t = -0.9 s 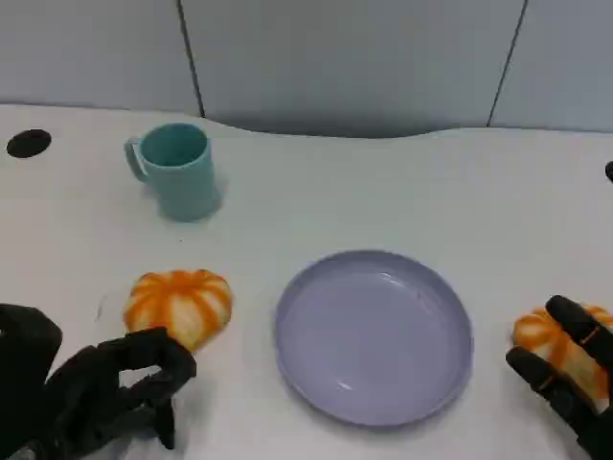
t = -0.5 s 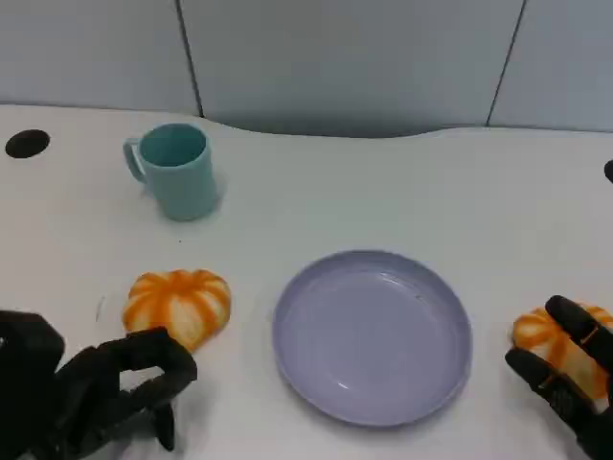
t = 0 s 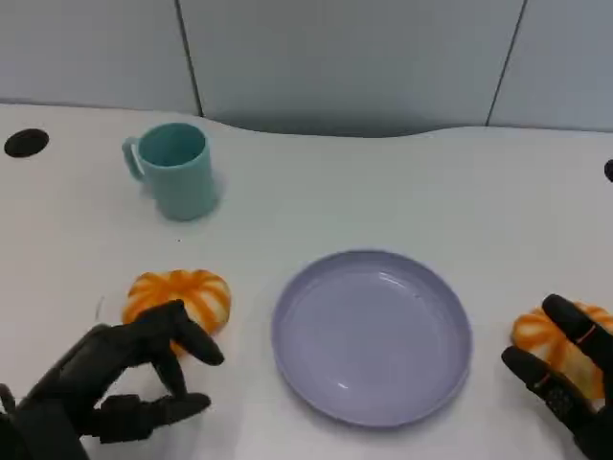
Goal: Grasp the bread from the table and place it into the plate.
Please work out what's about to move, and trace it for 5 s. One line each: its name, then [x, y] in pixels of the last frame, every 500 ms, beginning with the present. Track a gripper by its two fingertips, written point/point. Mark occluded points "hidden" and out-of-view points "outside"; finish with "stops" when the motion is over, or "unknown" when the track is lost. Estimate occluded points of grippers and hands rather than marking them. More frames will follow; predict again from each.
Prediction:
orange striped bread bun: [178, 310] [178, 310] [178, 310] [178, 310] [175, 310] [174, 303] [176, 294] [183, 283] [197, 258] [266, 256] [337, 278]
left gripper: [208, 401]/[221, 361] [196, 400]/[242, 299] [182, 371]/[246, 247] [173, 341]/[234, 243] [165, 339]/[223, 269] [168, 328]/[214, 264] [175, 318]/[208, 257] [188, 310]/[208, 249] [209, 292]/[221, 223] [272, 295]/[299, 227] [331, 318]/[377, 254]
right gripper: [504, 354]/[545, 300] [496, 355]/[536, 301] [495, 356]/[535, 302] [494, 354]/[534, 300] [495, 355]/[535, 301] [495, 353]/[535, 299] [495, 349]/[536, 296] [496, 344]/[539, 291] [497, 343]/[540, 291] [494, 344]/[536, 292] [493, 345]/[535, 293]

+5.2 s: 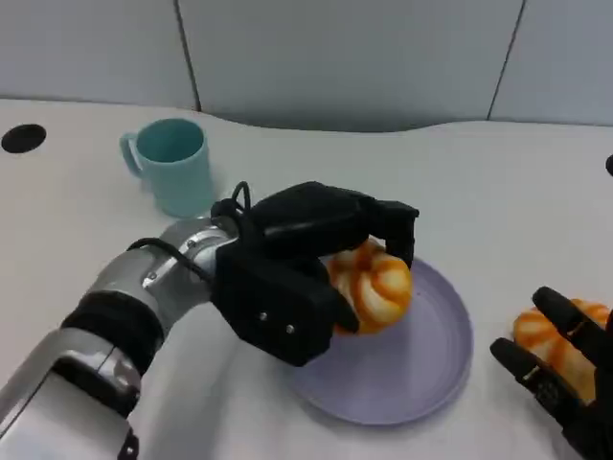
orange striped bread bun: [366, 287] [356, 283] [362, 294] [355, 312] [334, 305] [326, 297] stops
left gripper: [355, 327]/[408, 265] [327, 321]/[403, 271] [312, 337]/[431, 269] [319, 327]/[436, 260] [322, 324]/[437, 256] [308, 315]/[422, 238] [293, 309]/[406, 223] [257, 321]/[340, 239] [206, 341]/[237, 271] [195, 367]/[203, 324] [185, 393]/[170, 378]

